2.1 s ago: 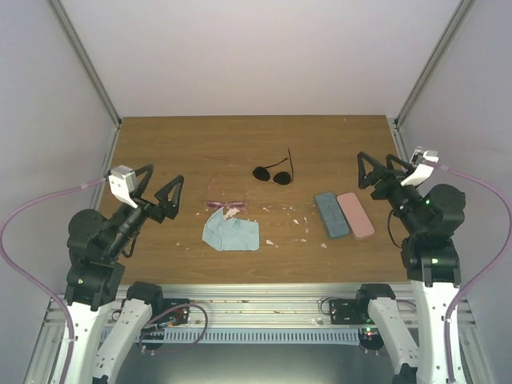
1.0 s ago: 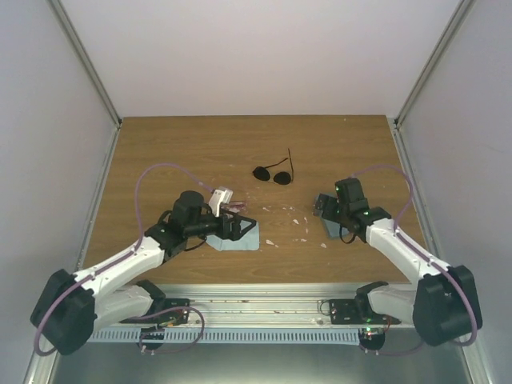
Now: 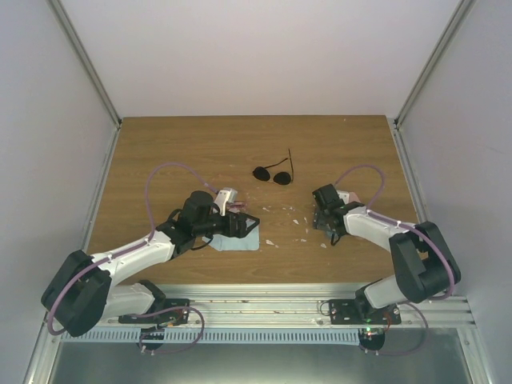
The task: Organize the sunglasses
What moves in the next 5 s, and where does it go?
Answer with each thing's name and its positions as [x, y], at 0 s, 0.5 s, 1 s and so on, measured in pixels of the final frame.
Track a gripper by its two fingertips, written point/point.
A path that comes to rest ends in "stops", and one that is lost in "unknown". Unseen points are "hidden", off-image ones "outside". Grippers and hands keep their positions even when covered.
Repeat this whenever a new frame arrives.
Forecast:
blue-gray glasses case with green lining: [331, 215] [305, 201] [278, 186] [272, 183] [269, 183] [270, 186] [276, 182] [280, 177] [273, 181] [273, 182] [274, 190]
robot's left gripper: [240, 217]/[259, 221] [241, 214]/[260, 216] [259, 196]/[271, 193] [268, 189]/[272, 186] [263, 184]/[267, 180] [263, 182]/[265, 181] [255, 184]/[259, 185] [252, 184]/[260, 184] [256, 178]/[268, 171] [245, 191]/[259, 185] [238, 191]/[256, 186]
robot's right gripper: [321, 220]/[346, 224] [310, 216]/[331, 219] [275, 194]/[287, 194] [270, 189]/[275, 190] [269, 195]/[273, 195] [274, 193]/[276, 194] [287, 184]/[287, 185] [283, 183]/[287, 185] [275, 188]/[283, 189] [281, 182]/[286, 182] [279, 192]/[287, 195]

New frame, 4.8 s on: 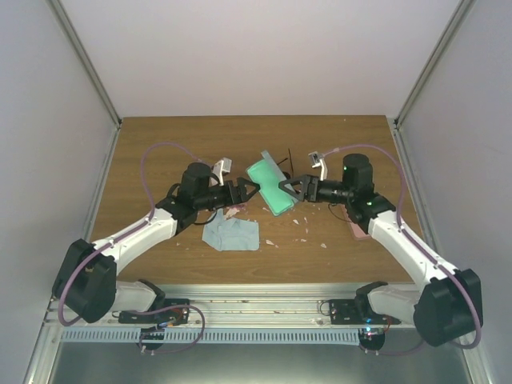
blue-gray glasses case with green lining: [273, 184] [278, 203] [281, 215] [281, 215] [281, 215] [286, 208] [289, 203] stops
light blue cleaning cloth: [238, 234] [238, 234] [238, 234] [238, 234] [238, 234] [238, 234] [238, 234] [238, 234] [237, 236] [252, 247] [263, 255]
robot's left gripper: [242, 192]/[258, 186] [236, 199]/[255, 195] [236, 202]/[255, 198] [229, 202]/[250, 198] [224, 214]/[237, 212] [221, 229]/[233, 227] [221, 228]/[232, 226] [218, 222]/[230, 220] [217, 222]/[229, 220] [228, 229]/[239, 228] [249, 250]/[253, 250]
robot's right gripper: [280, 185]/[287, 186] [281, 209]/[290, 213] [283, 210]/[295, 215] [285, 196]/[302, 195] [255, 233]/[265, 230] [266, 231]/[279, 230] [278, 223]/[294, 223] [249, 244]/[263, 238] [253, 243]/[253, 243] [275, 259]/[275, 259] [274, 256]/[280, 254]

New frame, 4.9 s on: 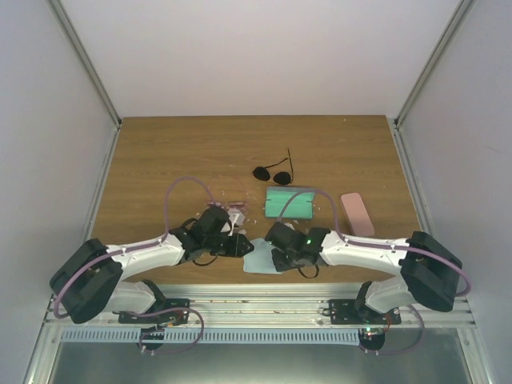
robot's left gripper: [247, 248]/[253, 248] [250, 262]/[251, 262] [248, 263]/[249, 263] [252, 256]/[255, 256] [267, 243]/[271, 243] [249, 235]/[253, 235] [253, 232]/[258, 232] [248, 263]/[252, 262] [244, 262]/[247, 262] [248, 266]/[250, 266] [240, 267]/[244, 267]
robot's right gripper: [277, 261]/[285, 259] [262, 249]/[263, 248] [264, 231]/[265, 231] [264, 222]/[267, 221] [277, 252]/[277, 252] [282, 252]/[282, 252] [278, 241]/[282, 241] [278, 241]/[282, 241] [280, 238]/[284, 238] [278, 241]/[282, 241] [284, 245]/[289, 245]

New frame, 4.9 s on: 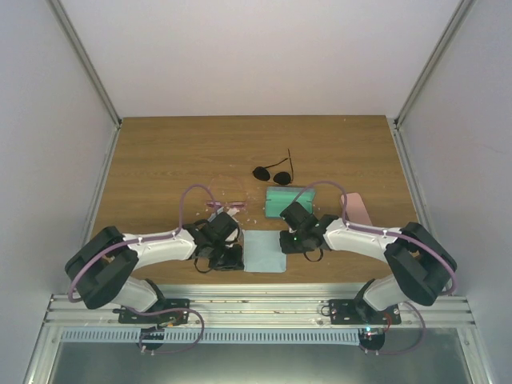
robot's left gripper: [241, 268]/[244, 267] [244, 236]/[256, 236] [242, 234]/[251, 234] [247, 231]/[253, 231] [250, 231]/[250, 231] [251, 227]/[251, 227] [248, 239]/[249, 239] [250, 244]/[250, 244] [249, 248]/[249, 248] [249, 252]/[249, 252] [245, 261]/[251, 261]
robot's right gripper: [283, 246]/[287, 245] [280, 234]/[288, 233] [280, 233]/[285, 232] [279, 233]/[281, 233] [278, 233]/[278, 233] [278, 228]/[278, 228] [278, 238]/[278, 238] [278, 241]/[278, 241] [279, 247]/[279, 247] [278, 251]/[278, 251] [271, 259]/[277, 258]

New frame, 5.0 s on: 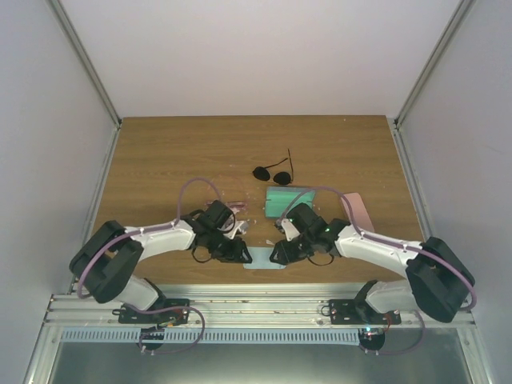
light blue cleaning cloth: [265, 258] [265, 258] [265, 258] [265, 258] [265, 258] [265, 258] [265, 258] [265, 258] [265, 256] [270, 247] [281, 221]
robot's left gripper: [245, 261]/[251, 261] [250, 260]/[252, 260] [248, 259]/[251, 259] [252, 253]/[253, 253] [247, 252]/[253, 252] [237, 256]/[249, 255] [246, 258]/[253, 257] [246, 258]/[252, 257] [250, 258]/[252, 257] [256, 250]/[257, 250] [273, 216]/[273, 216]
robot's right gripper: [271, 260]/[278, 258] [271, 264]/[274, 264] [286, 263]/[292, 262] [265, 252]/[270, 251] [284, 250]/[294, 249] [283, 260]/[295, 258] [281, 259]/[285, 258] [283, 258]/[283, 258] [281, 258]/[281, 258] [285, 245]/[285, 245] [299, 217]/[299, 217]

